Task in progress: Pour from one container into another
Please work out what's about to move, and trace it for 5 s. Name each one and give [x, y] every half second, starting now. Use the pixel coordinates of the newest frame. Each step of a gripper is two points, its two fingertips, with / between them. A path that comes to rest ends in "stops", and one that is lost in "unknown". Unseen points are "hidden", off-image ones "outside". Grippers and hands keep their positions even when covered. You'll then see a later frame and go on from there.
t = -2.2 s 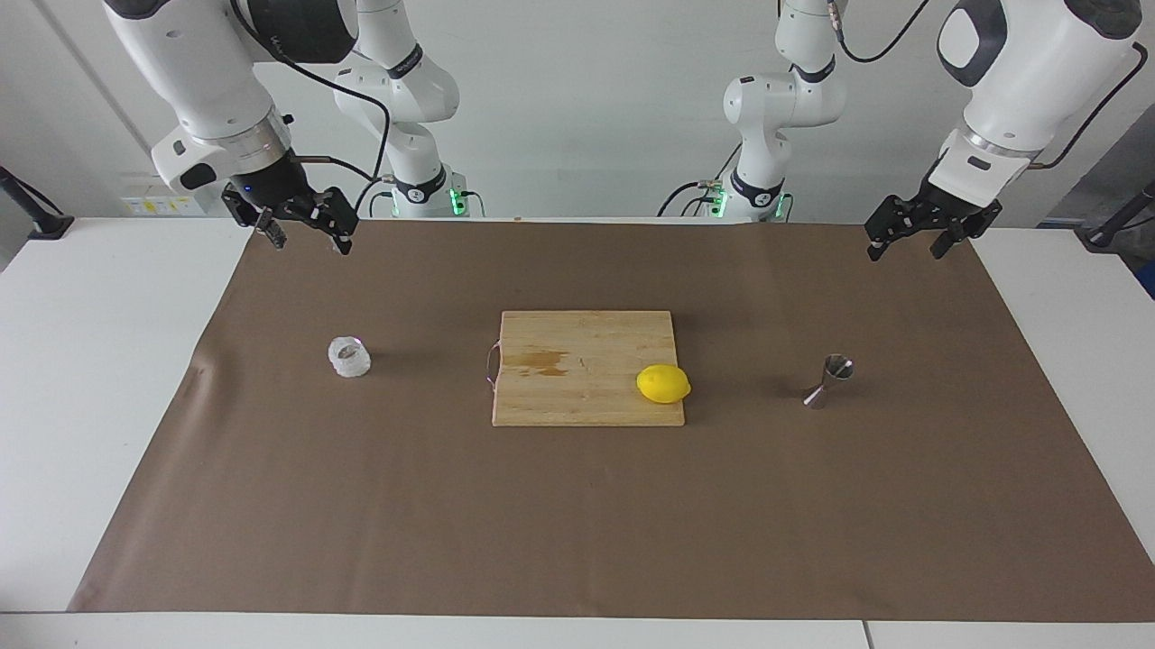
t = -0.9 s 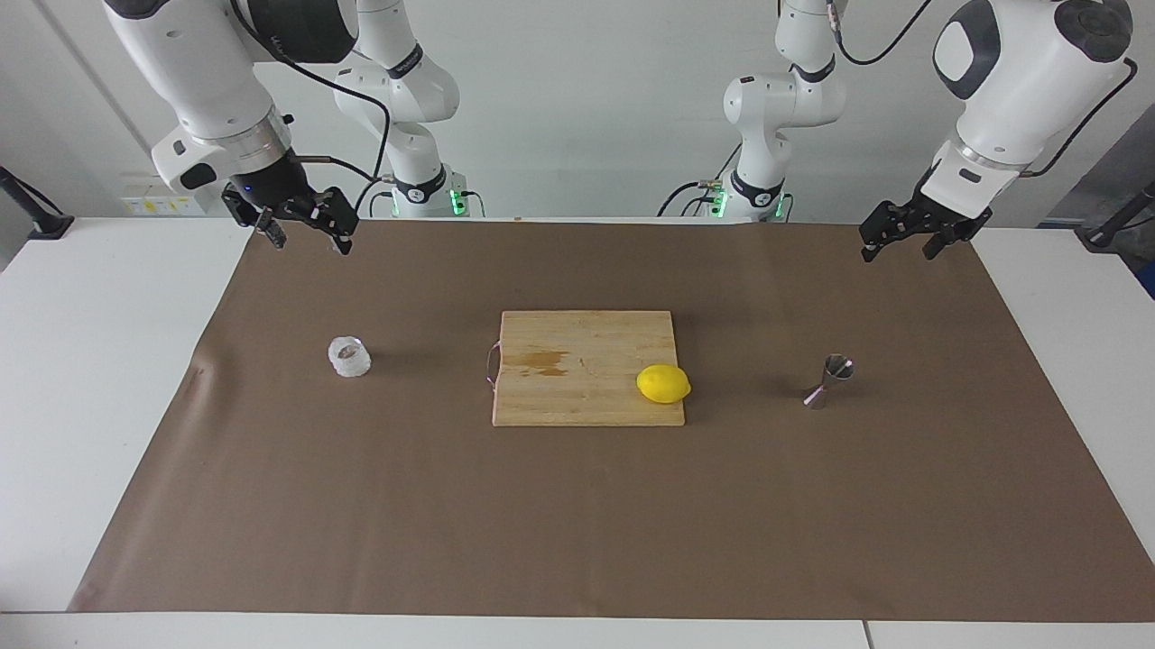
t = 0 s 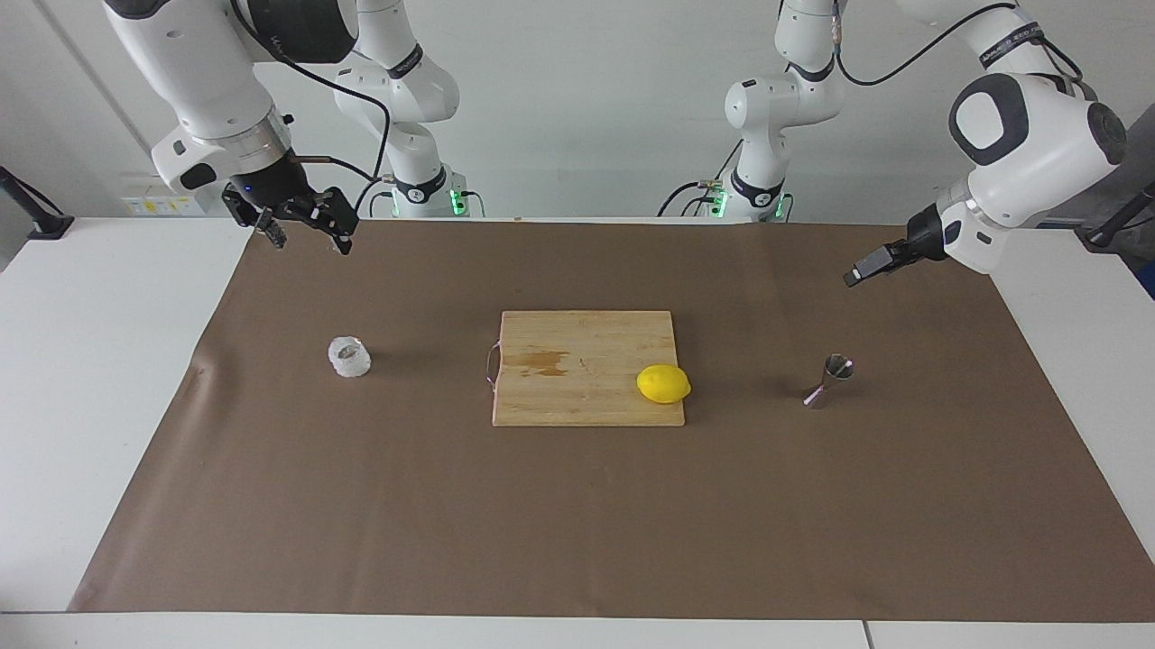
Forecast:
robot's left gripper: [851, 281]/[885, 270] [835, 290]/[856, 277] [825, 282]/[838, 266] [837, 285]/[843, 262] [877, 321]/[866, 286] [895, 359]/[876, 321] [883, 381]/[863, 340] [856, 398]/[837, 354] [853, 402]/[834, 356] stops

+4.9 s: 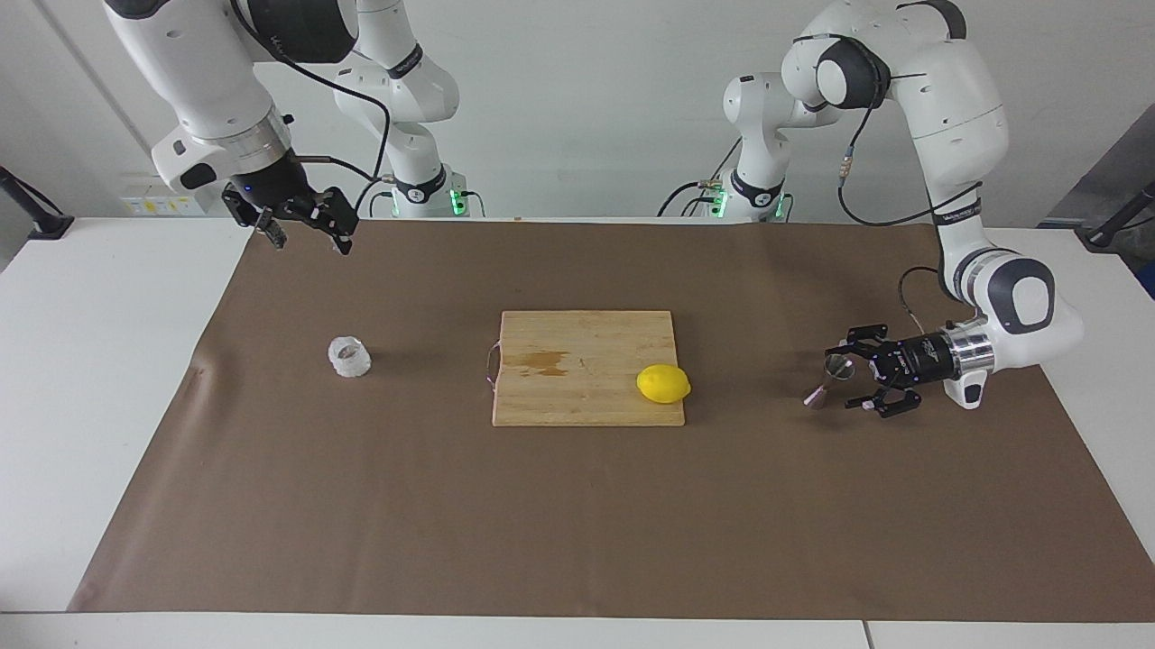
metal jigger: [828, 379] [828, 379] [828, 379] [828, 379] [828, 379] [828, 379] [828, 377] [819, 368] [800, 353] [741, 334] [658, 317]
robot's left gripper: [848, 404]/[829, 358] [845, 401]/[828, 357] [842, 397]/[826, 356] [839, 394]/[825, 353] [835, 390]/[824, 355] [831, 386]/[823, 360] [829, 383]/[822, 360] [818, 375]/[812, 352] [796, 353]/[792, 329] [738, 320]/[736, 294] [645, 326]/[642, 301]

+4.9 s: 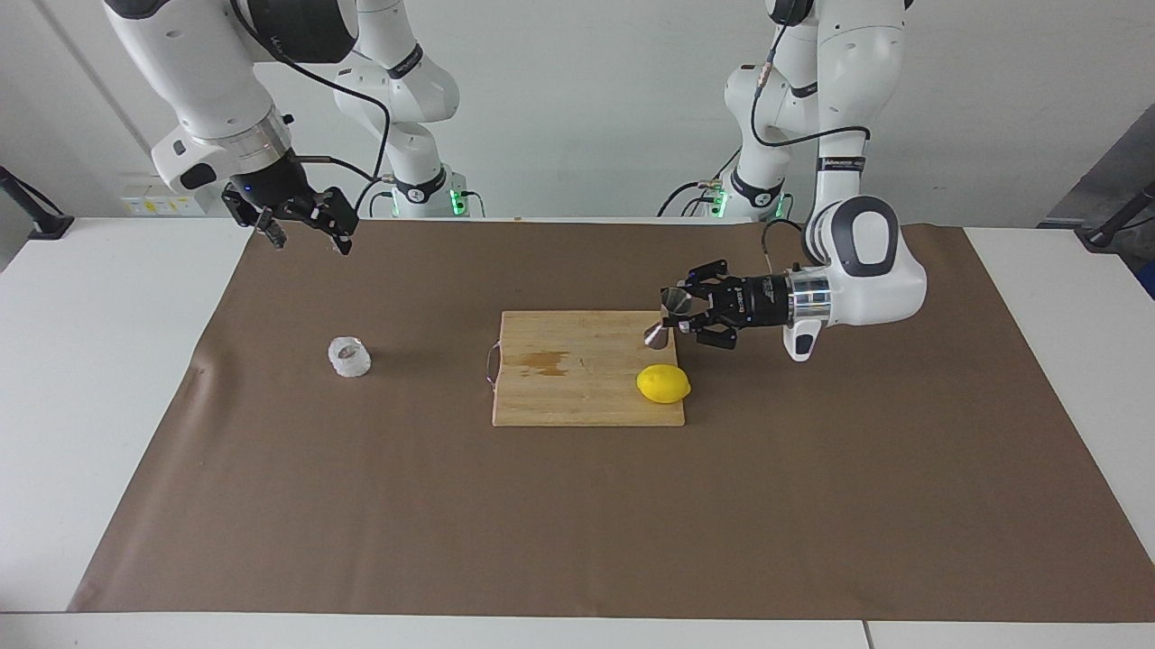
metal jigger: [670, 315] [613, 323] [589, 323] [565, 332] [554, 336] stops
robot's left gripper: [660, 323]/[658, 298] [591, 329]/[588, 305] [554, 332]/[550, 309] [554, 340]/[549, 318] [548, 344]/[544, 322] [556, 354]/[548, 311] [559, 351]/[552, 308] [601, 337]/[600, 297] [664, 333]/[669, 298] [713, 331]/[730, 303] [751, 327]/[785, 316]
robot's right gripper: [284, 243]/[345, 249] [284, 243]/[345, 249] [284, 243]/[345, 249] [284, 243]/[345, 249] [284, 243]/[345, 249] [284, 243]/[345, 249] [284, 243]/[345, 249] [284, 243]/[345, 249] [272, 244]/[333, 248] [276, 273]/[340, 260] [296, 313]/[350, 283]

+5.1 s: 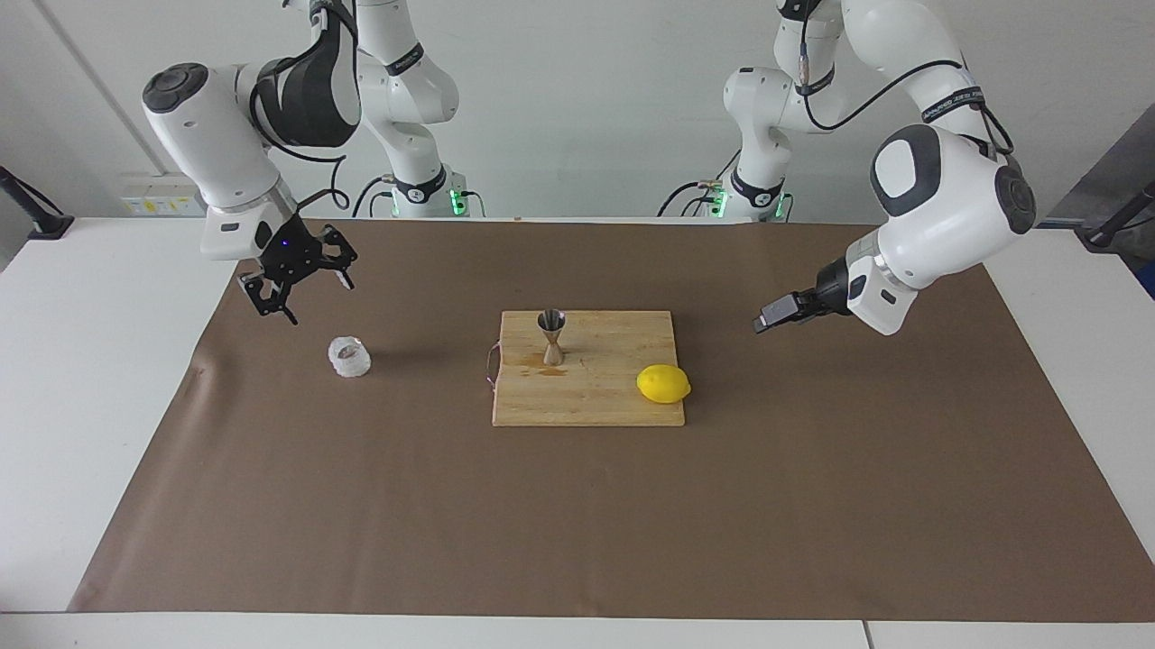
small translucent white cup: [350, 357] [350, 357] [350, 357] [350, 357] [350, 357] [350, 357] [350, 357] [352, 355] [361, 353] [379, 350] [418, 343]
robot's left gripper: [757, 328]/[794, 319] [810, 317]/[863, 322] [836, 266]/[892, 277] [839, 258]/[898, 268] [844, 264]/[903, 267] [872, 269]/[929, 266] [877, 263]/[933, 258] [871, 251]/[927, 247] [864, 244]/[921, 242] stops
robot's right gripper: [297, 318]/[349, 286] [311, 363]/[344, 321] [323, 382]/[344, 340] [336, 374]/[351, 332] [332, 372]/[344, 330] [338, 376]/[348, 335] [345, 377]/[355, 335] [352, 375]/[361, 341] [364, 372]/[370, 349] [392, 366]/[399, 342] [442, 360]/[448, 335]

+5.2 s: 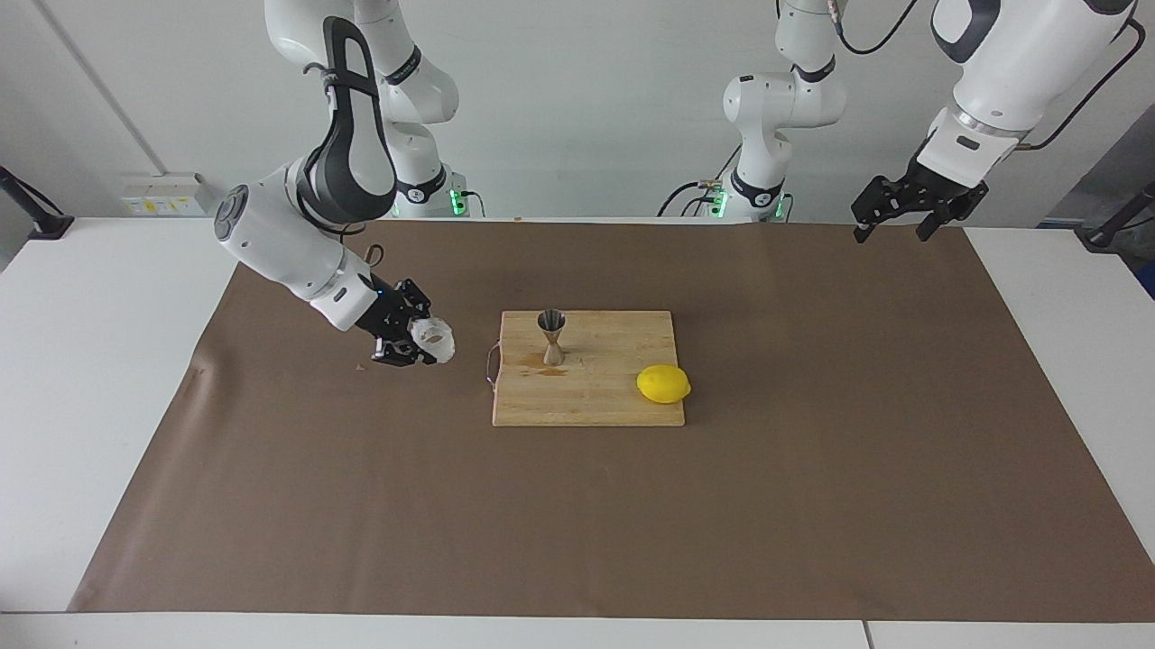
small translucent white cup: [433, 341] [514, 330] [525, 328] [529, 326] [531, 322] [533, 318] [533, 319] [527, 318] stops
robot's right gripper: [468, 359]/[475, 334] [516, 349]/[521, 325] [518, 348]/[519, 326] [529, 343]/[526, 322] [528, 341]/[521, 322] [534, 337]/[524, 320] stops

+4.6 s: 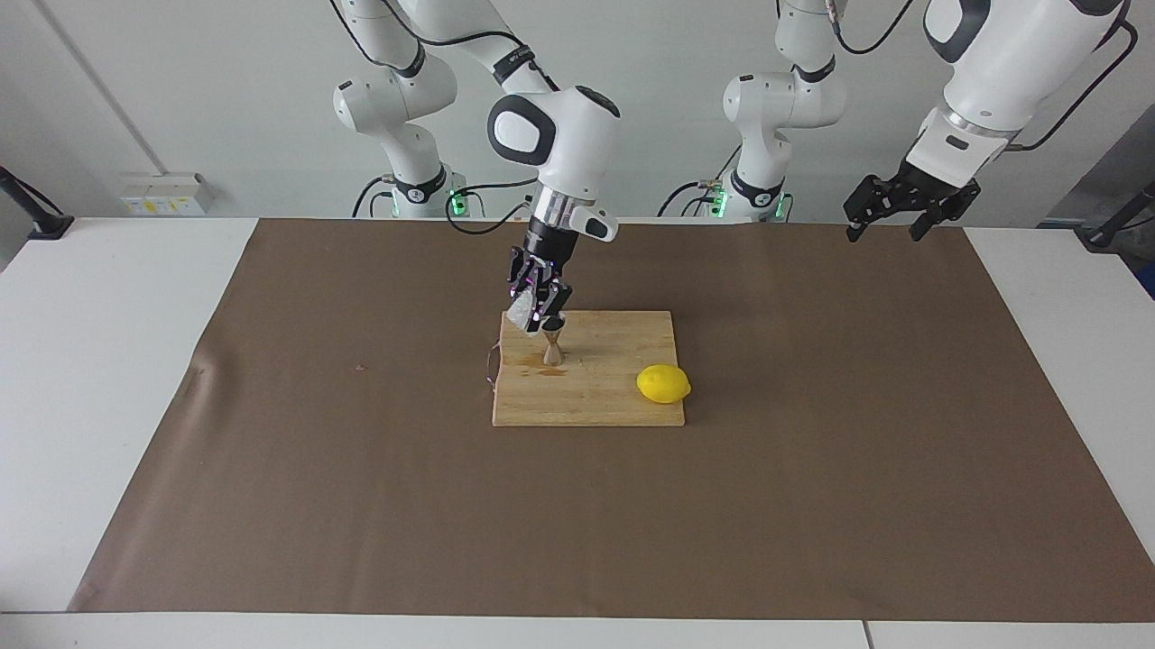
small translucent white cup: [529, 310] [529, 310] [527, 308] [521, 309] [515, 315] [481, 327] [445, 340] [411, 351] [403, 358] [394, 361] [392, 361]
robot's right gripper: [531, 330]/[516, 315] [530, 330]/[517, 315] [529, 327]/[518, 311] [523, 327]/[515, 309] [515, 331]/[510, 312] [478, 346]/[477, 323] [445, 360]/[448, 337] [411, 373]/[415, 350] [401, 380]/[405, 357] [386, 386]/[393, 350] [363, 371]/[383, 327]

